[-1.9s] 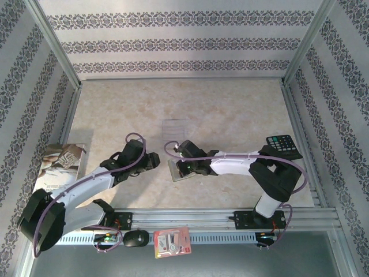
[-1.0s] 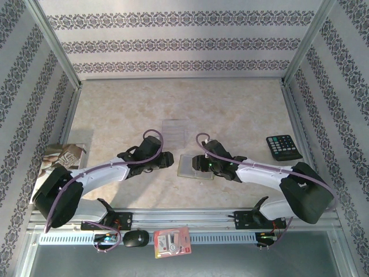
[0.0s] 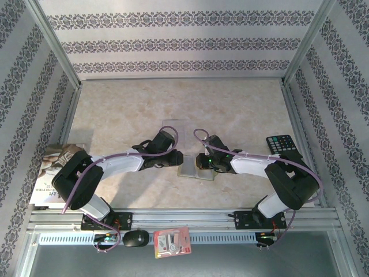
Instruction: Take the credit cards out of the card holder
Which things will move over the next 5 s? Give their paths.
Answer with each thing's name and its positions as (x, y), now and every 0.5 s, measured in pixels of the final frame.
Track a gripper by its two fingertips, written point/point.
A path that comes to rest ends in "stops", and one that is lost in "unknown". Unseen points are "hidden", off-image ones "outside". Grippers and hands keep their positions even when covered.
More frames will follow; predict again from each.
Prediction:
olive card holder with clear sleeves: (197, 167) (199, 168) (202, 169) (204, 169) stops
robot's left gripper: (180, 159)/(184, 159) (184, 162)/(189, 162) (187, 163)/(191, 163) (194, 166)/(198, 166) (201, 167)/(205, 167) (201, 167)/(205, 167) (201, 167)/(205, 167) (197, 163)/(203, 163) (193, 163)/(199, 163) (200, 165)/(205, 165) (202, 166)/(207, 166)
robot's right gripper: (196, 160)/(198, 160) (203, 164)/(208, 164) (210, 166)/(215, 167) (209, 165)/(214, 165) (207, 164)/(216, 165) (204, 169)/(215, 169) (203, 171)/(213, 170) (202, 169)/(212, 169) (202, 168)/(211, 168) (204, 168)/(215, 168) (204, 170)/(216, 170)

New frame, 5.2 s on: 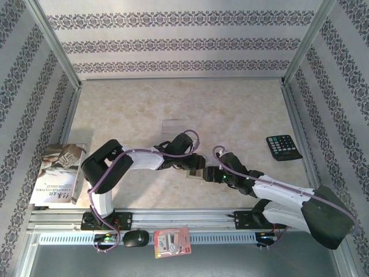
robot's left gripper: (202, 166)/(207, 166) (196, 162)/(201, 162) (192, 162)/(197, 162) (195, 165)/(200, 165) (200, 163)/(205, 163) (211, 163)/(215, 164) (218, 168)/(223, 168) (215, 165)/(221, 165) (215, 163)/(220, 163) (215, 163)/(221, 162) (201, 155)/(206, 155)
robot's right gripper: (203, 170)/(215, 170) (203, 168)/(213, 168) (204, 167)/(213, 168) (204, 167)/(213, 167) (206, 168)/(217, 169) (217, 164)/(229, 166) (225, 162)/(237, 165) (220, 160)/(227, 161) (220, 166)/(220, 166) (213, 168)/(213, 168) (213, 167)/(213, 167)

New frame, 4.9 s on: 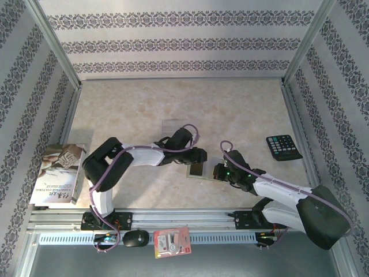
olive card holder with clear sleeves: (205, 168) (205, 168) (205, 168) (205, 168) (205, 168) (194, 165) stops
black credit card: (197, 167) (197, 167) (197, 167) (196, 167) (196, 167) (184, 164) stops
robot's left gripper: (204, 159)/(209, 159) (193, 157)/(199, 157) (195, 157)/(201, 158) (189, 162)/(195, 162) (186, 163)/(193, 163) (180, 164)/(186, 164) (177, 161)/(184, 161) (177, 163)/(184, 163) (180, 163)/(183, 163) stops
robot's right gripper: (214, 169)/(214, 169) (214, 166)/(214, 166) (215, 156)/(217, 156) (200, 161)/(203, 162) (197, 161)/(201, 163) (185, 159)/(189, 160) (187, 150)/(193, 151) (187, 155)/(192, 156) (188, 158)/(192, 158) (190, 158)/(192, 158) (189, 156)/(195, 156)

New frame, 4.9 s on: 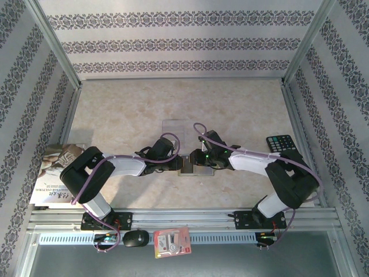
black credit card: (187, 164) (187, 164) (187, 164) (187, 164) (187, 164) (187, 164) (187, 164) (187, 164) (187, 164) (194, 164) (195, 164)
robot's right gripper: (189, 157)/(194, 158) (193, 159)/(200, 159) (191, 161)/(198, 159) (191, 160)/(199, 159) (197, 160)/(205, 159) (189, 163)/(192, 163) (191, 164)/(193, 164) (190, 163)/(192, 164) (191, 164)/(191, 164) (199, 163)/(199, 163) (196, 163)/(199, 164)

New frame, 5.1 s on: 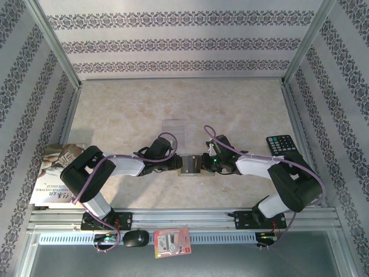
black credit card: (195, 164) (199, 163) (207, 161) (198, 158) (182, 135) (173, 119) (173, 117) (173, 120) (173, 122) stops
robot's left gripper: (182, 163)/(184, 163) (182, 163)/(184, 163) (182, 163)/(186, 163) (179, 155)/(186, 154) (161, 146)/(169, 145) (145, 150)/(158, 146) stops
robot's right gripper: (195, 163)/(198, 164) (203, 161)/(203, 161) (208, 159)/(208, 159) (200, 156)/(200, 156) (183, 129)/(183, 129) (175, 113)/(175, 113) (169, 114)/(169, 114) (171, 117)/(171, 117) (174, 118)/(174, 118) (173, 120)/(174, 117) (170, 117)/(173, 111)

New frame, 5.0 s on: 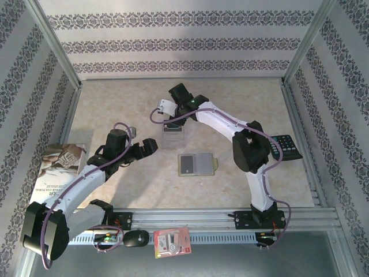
robot's left gripper: (143, 150)/(158, 144) (147, 150)/(160, 144) (147, 154)/(158, 148) (147, 155)/(158, 149) (156, 161)/(166, 157) (161, 158)/(172, 155) (162, 159)/(172, 156) (173, 159)/(179, 158) (180, 161)/(186, 160) (181, 159)/(186, 158) (153, 148)/(161, 145)
robot's right gripper: (170, 118)/(173, 111) (179, 123)/(185, 118) (179, 166)/(185, 162) (180, 164)/(181, 162) (182, 160)/(182, 160) (188, 157)/(193, 155) (190, 158)/(190, 158) (190, 157)/(190, 157) (191, 158)/(191, 158) (189, 156)/(195, 155) (179, 168)/(185, 164)

